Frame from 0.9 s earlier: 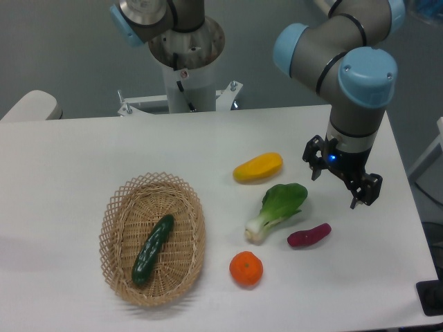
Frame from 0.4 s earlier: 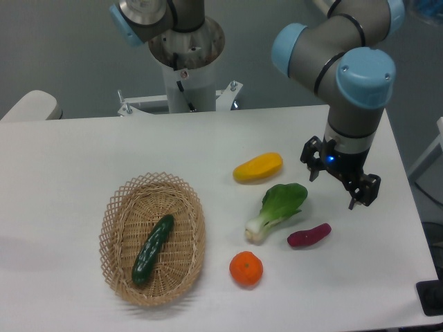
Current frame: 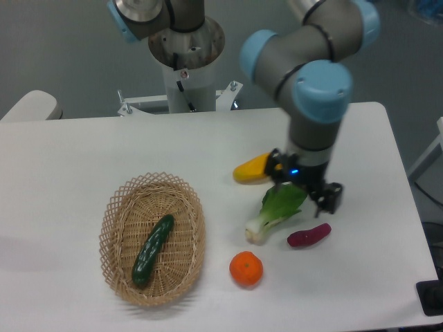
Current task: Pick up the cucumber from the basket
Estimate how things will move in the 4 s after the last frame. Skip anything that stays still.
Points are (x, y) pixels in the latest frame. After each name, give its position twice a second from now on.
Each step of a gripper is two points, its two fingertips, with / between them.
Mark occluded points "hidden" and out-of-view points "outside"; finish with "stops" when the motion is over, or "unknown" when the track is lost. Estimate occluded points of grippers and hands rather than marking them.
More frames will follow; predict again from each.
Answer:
dark green cucumber: (152, 250) (152, 250) (152, 250) (152, 250) (152, 250) (154, 252) (170, 257) (226, 252) (284, 232)
gripper: (318, 213)/(280, 190) (237, 227)/(198, 211) (198, 234)/(161, 219) (176, 242)/(142, 226) (170, 244)/(138, 228) (160, 245)/(152, 241) (170, 252)/(163, 249) (237, 245)/(231, 241) (303, 224)/(296, 219)

